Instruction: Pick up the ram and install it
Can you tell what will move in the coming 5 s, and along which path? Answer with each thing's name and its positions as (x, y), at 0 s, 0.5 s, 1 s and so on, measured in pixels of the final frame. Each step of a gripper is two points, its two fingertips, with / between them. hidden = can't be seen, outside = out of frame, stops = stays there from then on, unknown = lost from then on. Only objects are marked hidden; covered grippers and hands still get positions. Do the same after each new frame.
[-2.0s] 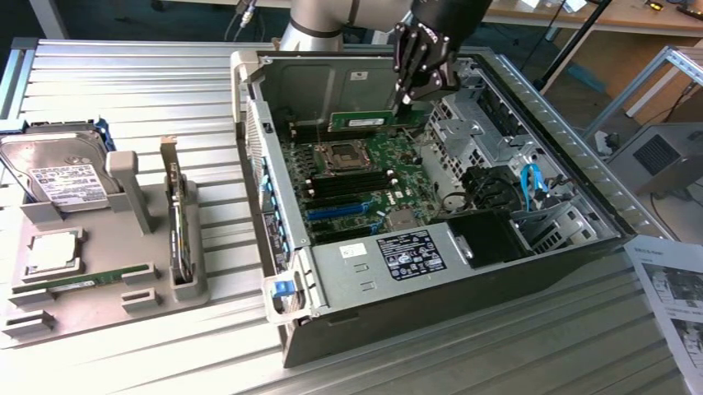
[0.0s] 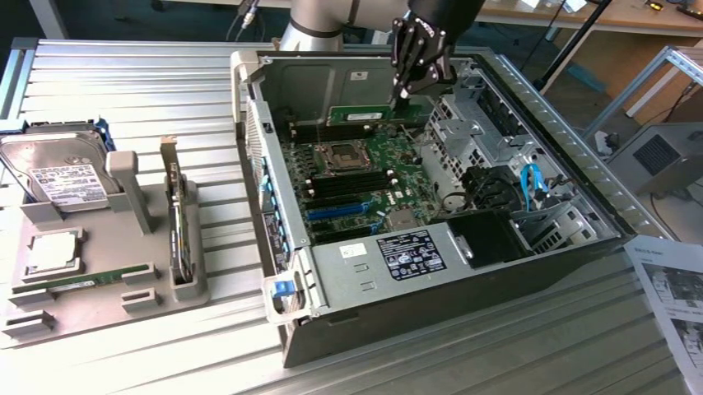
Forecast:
green RAM stick: (375, 114) (373, 113) (372, 117) (370, 122) (368, 128) (366, 133) (365, 138) (363, 142) (362, 147) (360, 151) (359, 155)
gripper: (396, 105)/(397, 106) (395, 104)/(395, 105) (393, 109)/(393, 111) (391, 115)/(391, 116) (389, 120)/(390, 121) (387, 127)/(387, 128) (385, 131)/(386, 132) (384, 135)/(384, 136) (382, 140)/(383, 141) (381, 144)/(381, 145) (379, 148)/(380, 149)

